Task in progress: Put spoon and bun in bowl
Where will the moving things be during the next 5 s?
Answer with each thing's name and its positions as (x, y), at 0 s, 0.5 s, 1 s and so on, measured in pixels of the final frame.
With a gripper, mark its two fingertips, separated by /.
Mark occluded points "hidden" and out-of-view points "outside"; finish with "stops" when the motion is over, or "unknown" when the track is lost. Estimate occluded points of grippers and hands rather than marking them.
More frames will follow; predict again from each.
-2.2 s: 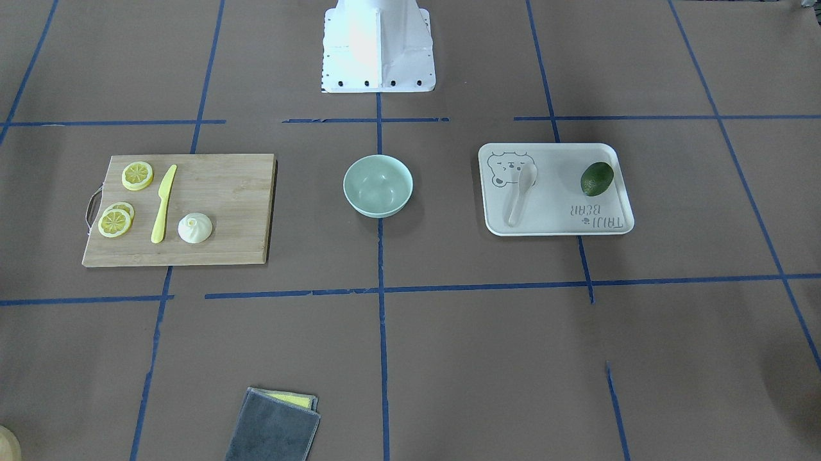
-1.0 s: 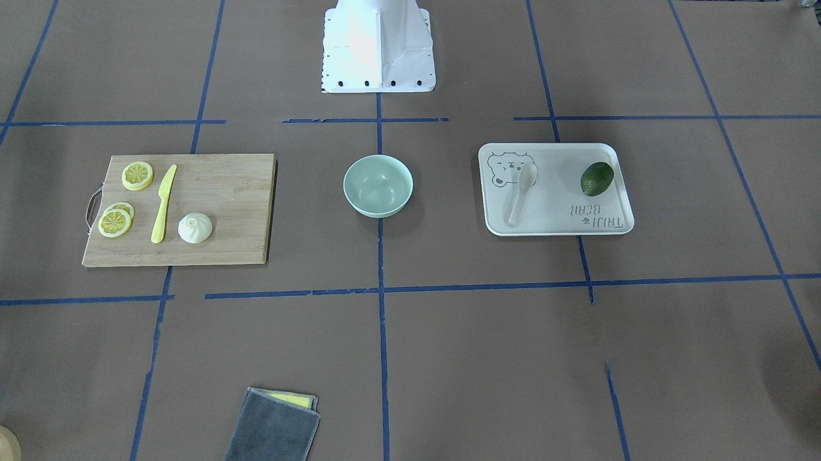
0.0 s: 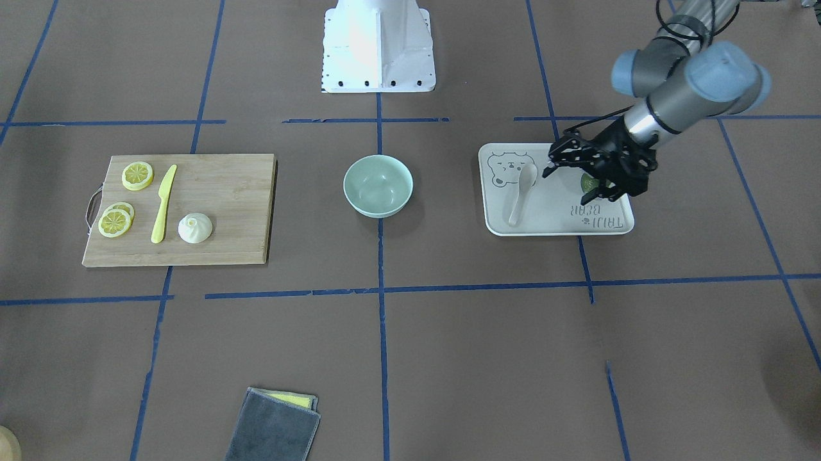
white spoon: (521, 192) (521, 192) (515, 192) (505, 193) (465, 195) (411, 196) (381, 198) stops
robot's left gripper: (581, 202)/(545, 177) (545, 205)/(509, 188) (532, 203)/(512, 193) (517, 199)/(509, 195) (443, 204)/(435, 200) (394, 199)/(386, 195) (396, 201)/(372, 190) (437, 205)/(392, 185) (506, 217)/(460, 195) (515, 217)/(468, 196) (515, 217)/(468, 196)
robot's right gripper: outside outside outside outside outside outside outside (43, 214)/outside (168, 222)/(123, 230) (204, 221)/(161, 225) (207, 226)/(168, 229)

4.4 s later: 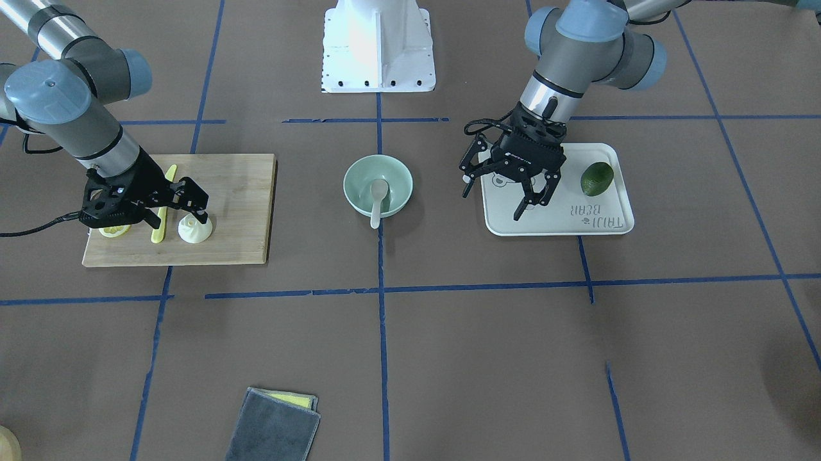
white bun: (195, 228) (195, 228) (195, 228) (214, 224) (251, 216) (297, 200) (362, 168) (377, 164) (375, 170) (373, 176) (372, 181)
robot's left gripper: (515, 217)/(468, 196) (515, 217)/(468, 196) (515, 217)/(468, 196) (515, 217)/(468, 196) (518, 212)/(471, 190) (529, 199)/(482, 177) (531, 199)/(484, 176) (532, 199)/(485, 178) (534, 200)/(486, 178) (577, 205)/(531, 184) (715, 212)/(663, 189)
robot's right gripper: (204, 220)/(161, 225) (206, 225)/(167, 229) (211, 224)/(173, 228) (208, 225)/(186, 227) (231, 225)/(223, 226) (309, 193)/(305, 193) (368, 163)/(361, 164) (385, 158)/(366, 161) (385, 159)/(364, 162) (332, 175)/(306, 177) (156, 199)/(128, 202)

